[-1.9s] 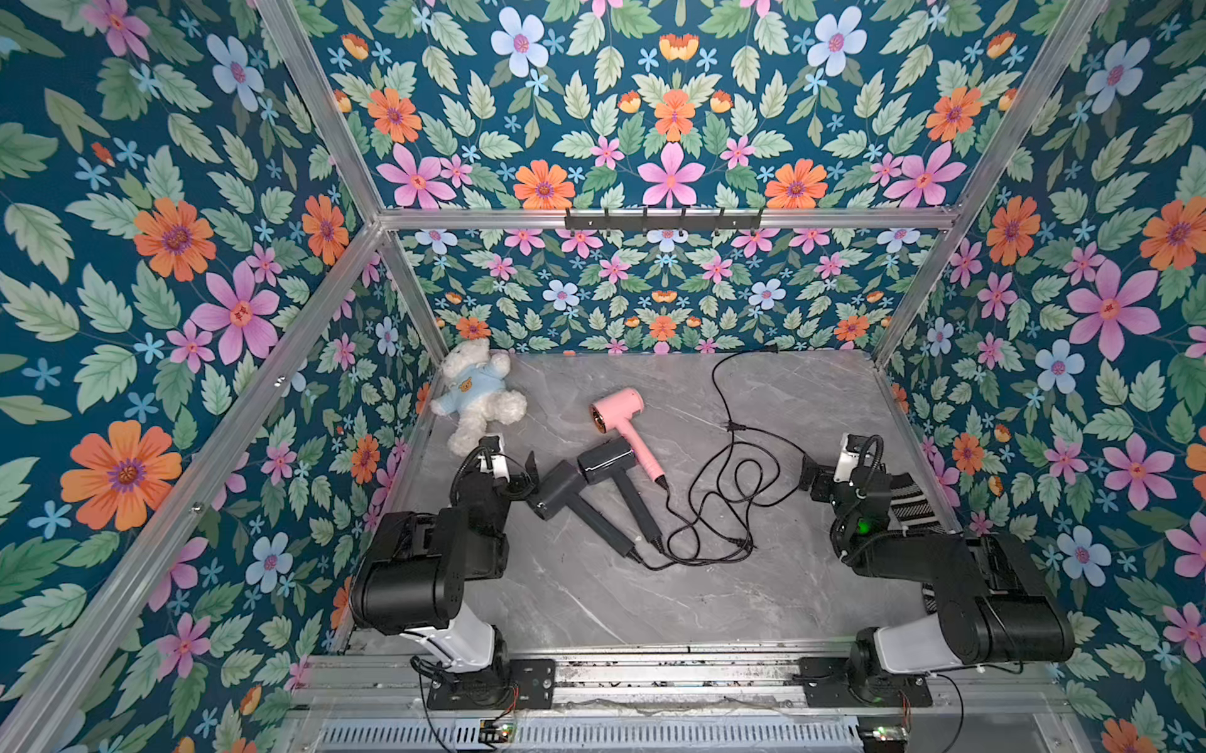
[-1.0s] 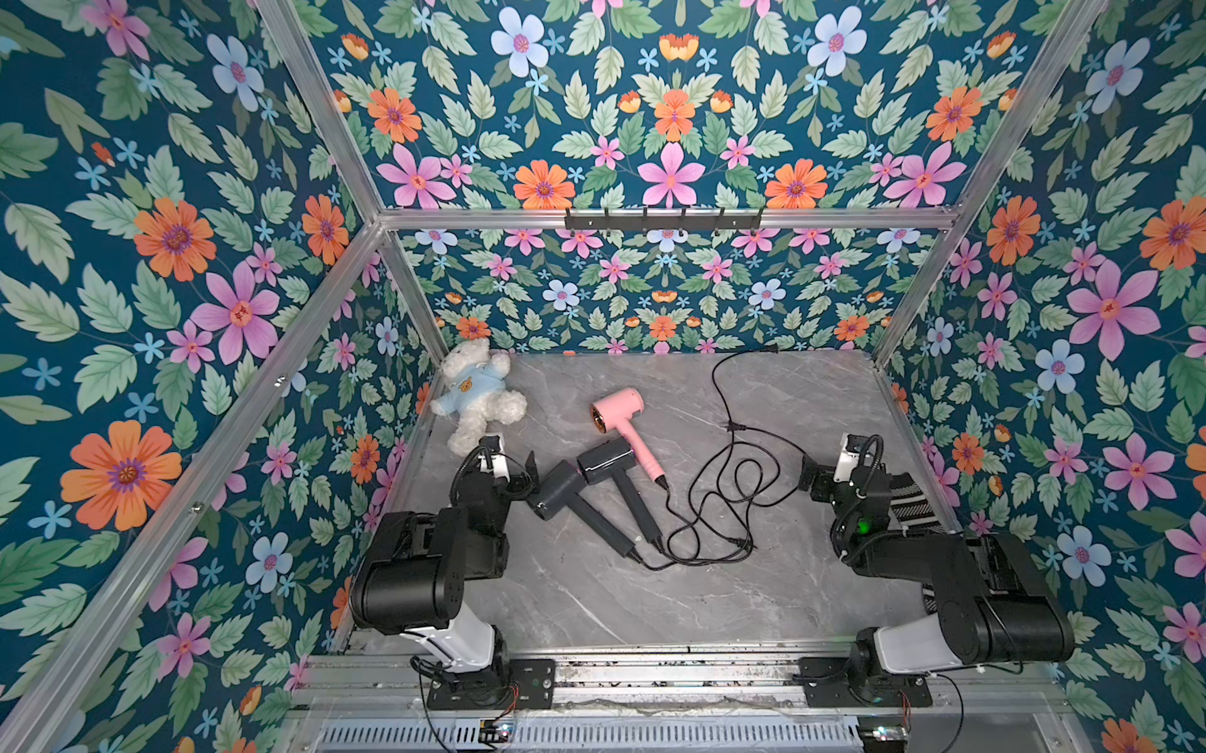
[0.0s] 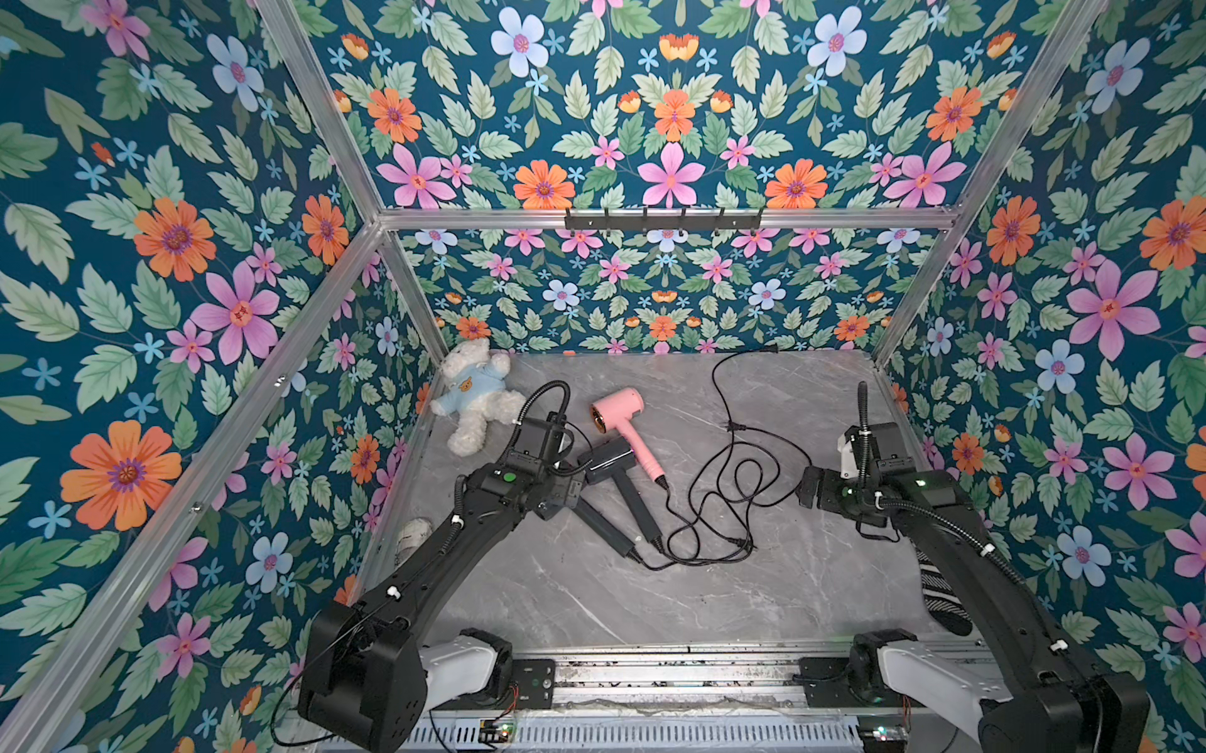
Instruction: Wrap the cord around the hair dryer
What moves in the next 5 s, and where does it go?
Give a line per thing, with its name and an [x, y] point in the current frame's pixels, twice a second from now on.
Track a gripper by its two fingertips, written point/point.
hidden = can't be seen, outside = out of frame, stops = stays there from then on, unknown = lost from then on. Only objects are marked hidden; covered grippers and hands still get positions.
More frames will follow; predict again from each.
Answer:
dark grey hair dryer: [573, 503] [576, 501] [582, 497] [611, 498] [618, 499] [617, 491] stops
dark grey hair dryer: [620, 478] [620, 478] [624, 475] [647, 473] [652, 473] [654, 467] [654, 466] [654, 463] [661, 451] [669, 439] [665, 422]
pink hair dryer: [626, 425] [626, 425] [628, 424] [632, 421] [635, 420] [641, 418] [640, 418] [641, 416] [650, 405] [660, 393] [674, 379]
black power cord: [733, 482] [733, 482] [736, 481] [750, 469] stops
robot's left gripper: [524, 467]/[572, 481] [524, 498]/[568, 514] [531, 497]/[573, 508] [560, 514]/[605, 521] [564, 504]/[608, 513] [572, 500]/[613, 513] [560, 492]/[594, 503] [553, 492]/[589, 505] [556, 499]/[591, 513] [556, 491]/[592, 506] [568, 486]/[602, 503]
robot's right gripper: [798, 491]/[847, 504] [787, 509]/[836, 524] [781, 512]/[827, 528] [776, 508]/[822, 524] [775, 511]/[820, 527] [776, 515]/[821, 532] [758, 515]/[803, 524] [706, 496]/[734, 494] [673, 499]/[698, 494] [683, 475]/[694, 473] [674, 434]/[691, 432]

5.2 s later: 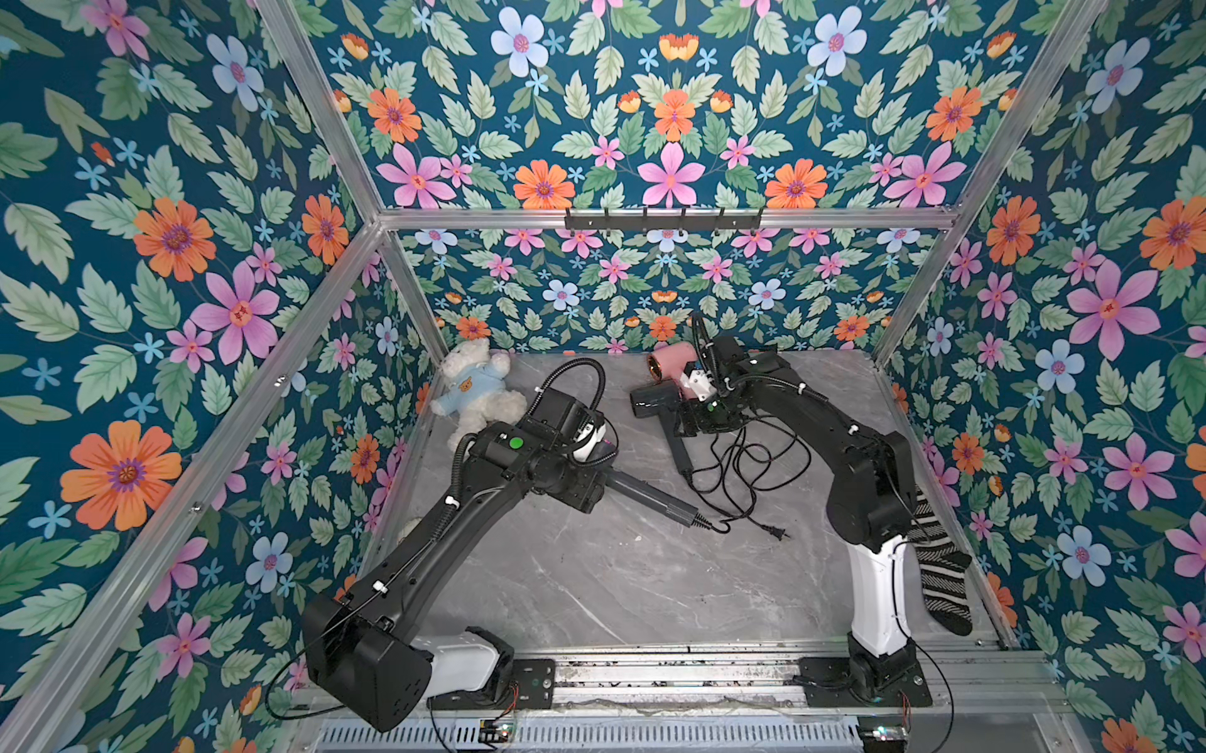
dark grey hair dryer: [620, 478] [626, 441] [632, 403] [611, 379] [583, 359] [556, 339] [545, 303] [547, 296] [491, 270] [398, 240] [389, 260]
dark grey hair dryer: [663, 416] [666, 415] [668, 414] [683, 442] [700, 476] [718, 510] [716, 494] [716, 493] [725, 494] [760, 501] [768, 513]
black power cord: [754, 457] [752, 446] [750, 435] [747, 424] [743, 412] [739, 401] [728, 396] [726, 391] [716, 374] [700, 354] [692, 363]
robot's left gripper: [567, 478]/[601, 496] [567, 416]/[606, 428] [577, 407]/[616, 416] [572, 411]/[611, 418] [547, 376]/[589, 377] [503, 359]/[545, 354] [496, 324]/[537, 314] [505, 325]/[545, 317] [435, 298]/[481, 284] [305, 277]/[362, 256] [219, 304]/[285, 281]
robot's right gripper: [677, 433]/[703, 430] [742, 456]/[765, 453] [729, 464]/[745, 463] [730, 426]/[732, 425] [767, 391]/[769, 390] [734, 404]/[741, 404] [741, 454]/[769, 450] [716, 402]/[734, 403] [721, 413]/[723, 412] [817, 398]/[818, 399] [870, 410]/[871, 411]

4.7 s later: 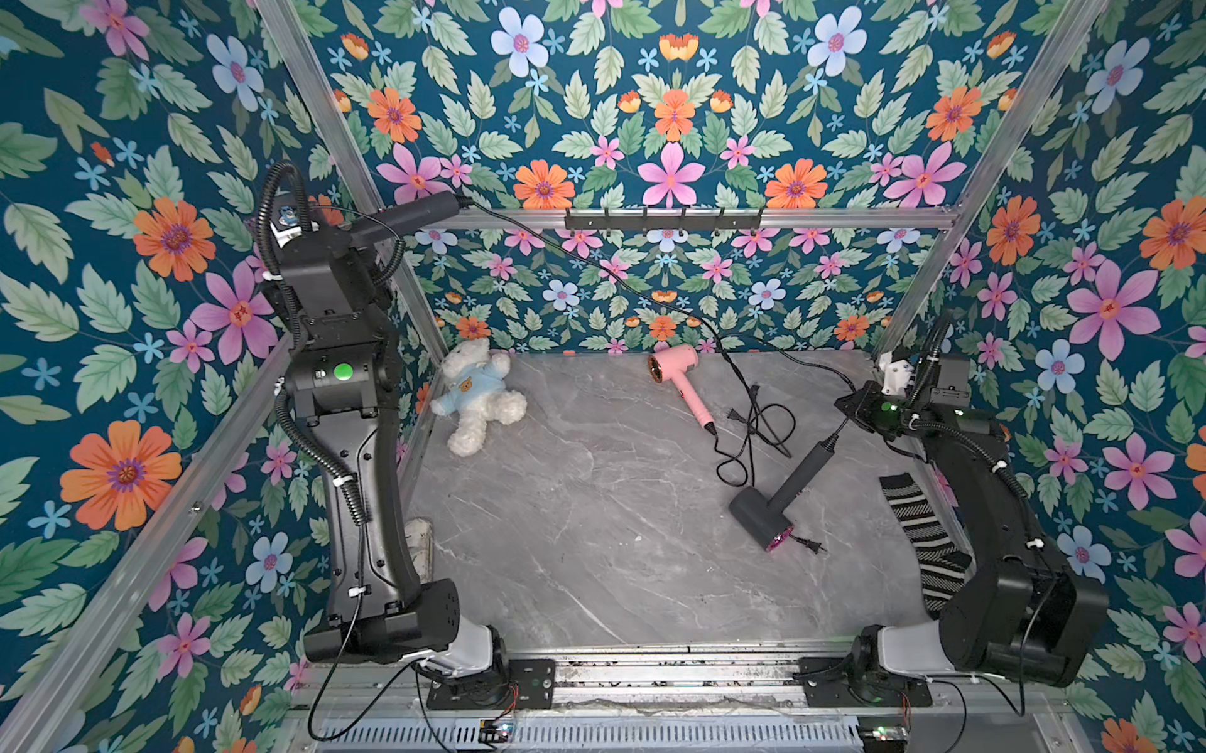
dark grey hair dryer: [367, 233] [400, 273] [442, 298] [486, 288] [492, 272] [498, 280] [502, 303] [497, 316] [492, 323] [501, 326] [555, 348]
dark grey hair dryer: [776, 505] [764, 517] [756, 525] stops
black power cord: [693, 348] [691, 371] [693, 390] [702, 395] [703, 392] [717, 380] [741, 332] [742, 302] [749, 339] [756, 379] [719, 422]
robot's left gripper: [279, 280]/[339, 260] [220, 309]/[285, 284] [411, 339]/[457, 324] [458, 317]/[498, 302] [472, 305]/[509, 290] [475, 304]/[511, 290] [470, 350]/[507, 335] [463, 345]/[498, 328] [454, 372]/[490, 354] [430, 363]/[470, 345] [487, 365]/[526, 355]
robot's right gripper: [838, 402]/[839, 403] [867, 424]/[868, 425] [815, 417]/[846, 427] [712, 429]/[727, 427] [674, 428]/[686, 422] [672, 426]/[673, 426] [736, 351]/[738, 350] [779, 278]/[781, 276] [762, 316]/[765, 315] [835, 248]/[838, 247] [710, 380]/[712, 379]

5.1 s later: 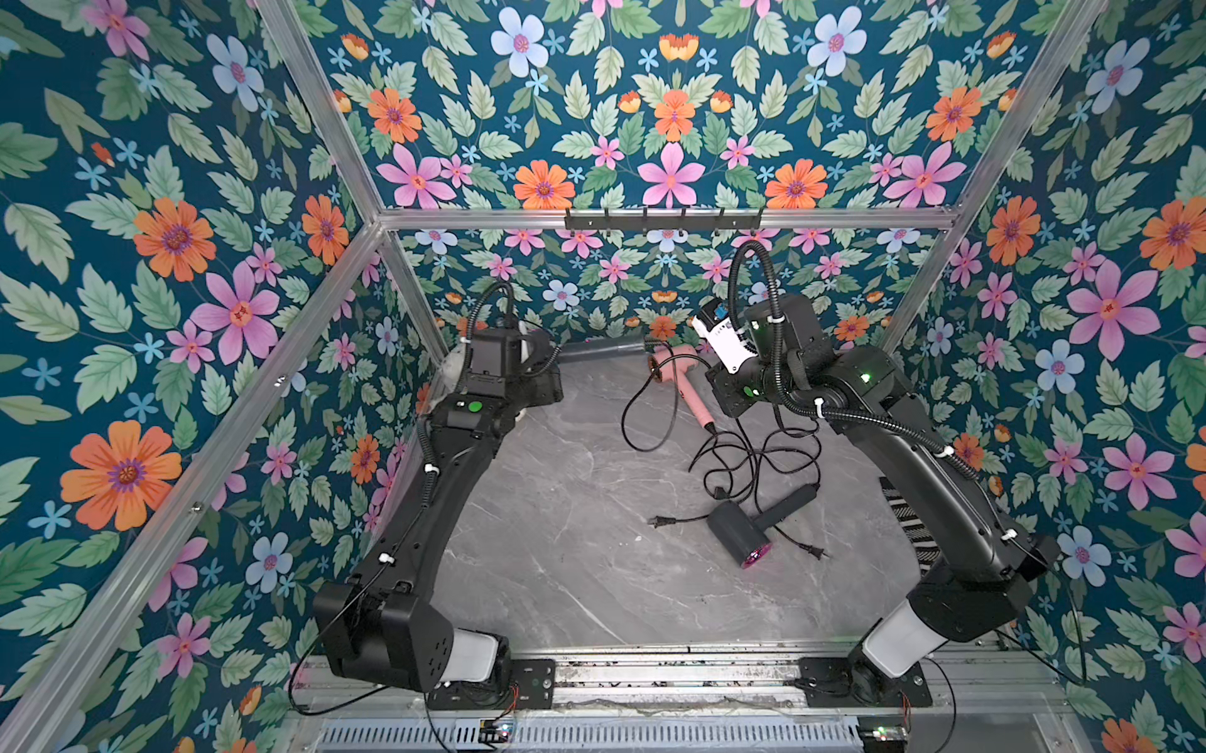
dark grey hair dryer: [569, 354] [603, 409] [614, 425] [600, 393] [566, 387] [576, 398] [597, 425] [624, 461] [590, 407] [572, 400] [564, 397]
black power cord: [709, 433] [705, 424] [716, 433] [718, 442] [714, 442] [715, 435] [720, 431] [733, 444] [724, 441] [713, 450] [707, 456]
robot's left gripper: [517, 376]/[555, 371] [558, 425]/[593, 428] [589, 438]/[617, 442] [568, 418]/[598, 409] [522, 416]/[556, 404] [520, 414]/[555, 407] [550, 433]/[585, 439] [585, 461]/[616, 472] [563, 425]/[592, 422] [535, 427]/[565, 413] [521, 429]/[553, 416]
robot's right gripper: [709, 375]/[711, 374] [719, 351]/[721, 350] [744, 384]/[746, 383] [740, 431]/[742, 431] [732, 450]/[734, 449] [723, 418]/[725, 416] [721, 359]/[723, 357] [752, 379]/[753, 378] [741, 419]/[742, 419] [717, 471]/[718, 470] [701, 495]/[703, 494]

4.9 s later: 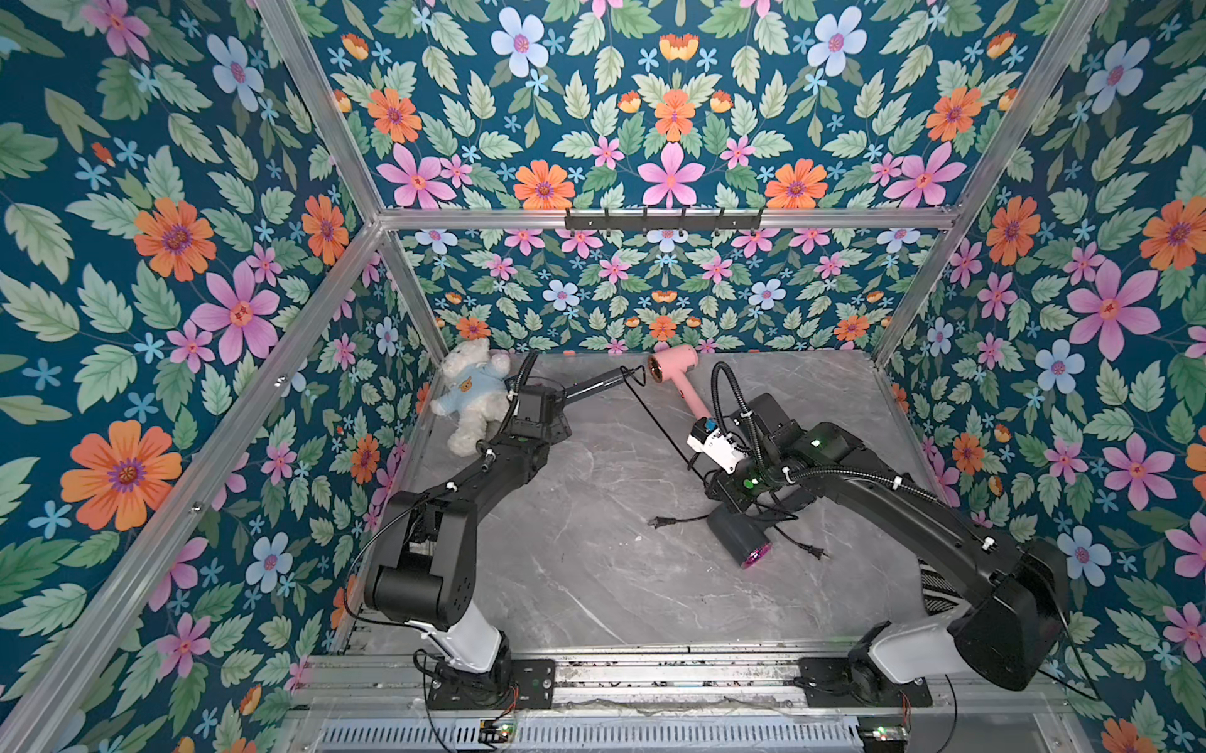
dark grey hair dryer: [562, 395] [573, 403] [583, 406] [589, 406] [583, 408] [604, 428] [605, 450] [579, 432] [555, 413] [569, 418] [593, 447]
robot's left gripper: [521, 429]/[552, 416] [532, 432]/[563, 420] [573, 437]/[599, 425] [566, 433]/[593, 420] [540, 429]/[572, 420] [551, 431]/[585, 438] [575, 462]/[604, 473] [559, 450]/[583, 445] [528, 442]/[556, 425] [517, 441]/[552, 433] [536, 449]/[570, 459]
robot's right gripper: [708, 496]/[709, 494] [699, 494]/[701, 492] [693, 479]/[694, 478] [682, 510]/[683, 508] [679, 500]/[680, 497] [676, 448]/[678, 446] [704, 421]/[706, 419] [697, 458]/[699, 457] [667, 498]/[668, 497] [666, 485]/[667, 483] [667, 426]/[669, 424]

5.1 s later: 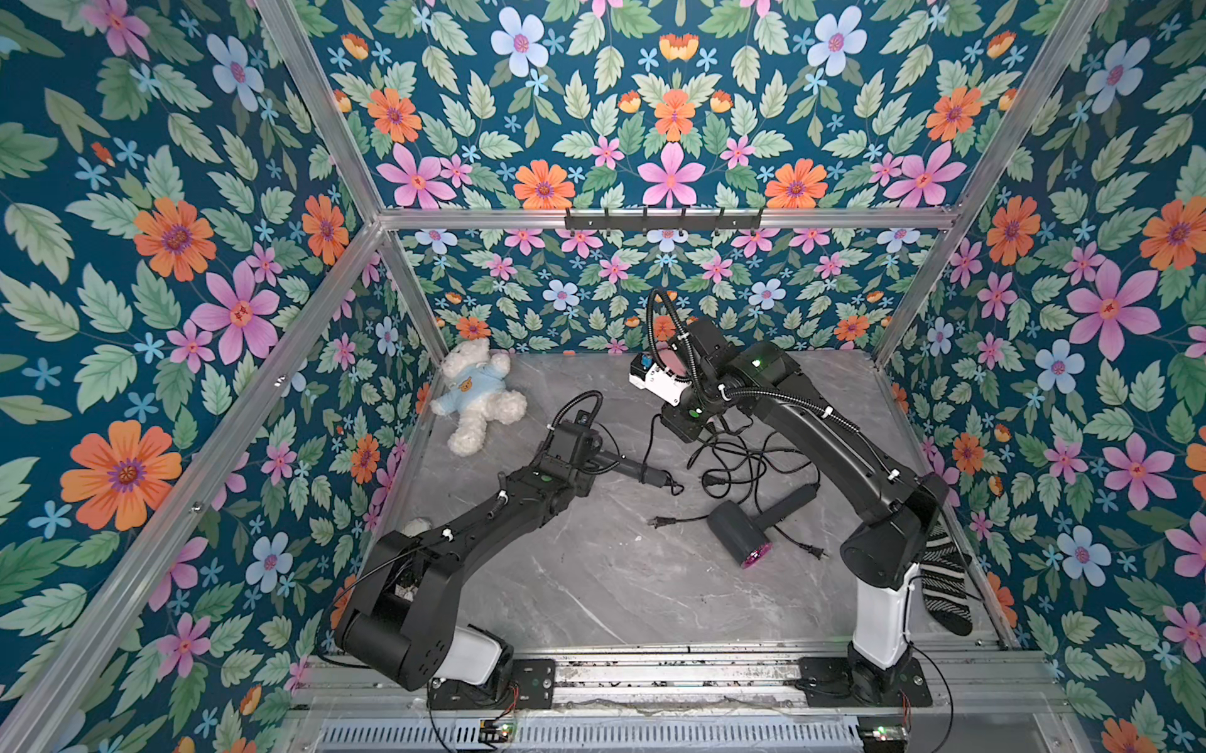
dark grey hair dryer: [599, 457] [594, 446] [589, 433] [586, 424] [591, 424] [609, 444] [620, 450] [618, 425] [610, 406] [603, 398] [603, 395]
black power cord: [701, 463] [702, 462] [702, 461] [699, 460] [702, 461] [710, 469] [716, 469] [719, 456] [719, 446] stops
robot's left gripper: [548, 454]/[581, 467] [574, 466]/[604, 480] [561, 446]/[590, 445] [542, 443]/[575, 432] [539, 443]/[575, 440] [563, 451]/[597, 462] [584, 454]/[616, 470] [584, 423]/[617, 432] [571, 420]/[606, 421] stops
robot's right gripper: [665, 421]/[667, 419] [688, 439]/[689, 437] [677, 463]/[678, 462] [653, 471]/[655, 470] [663, 449]/[664, 447] [671, 441]/[673, 439] [675, 445]/[676, 444] [666, 419]/[670, 414] [690, 411]/[709, 396] [725, 446]/[746, 441] [709, 441]/[721, 440]

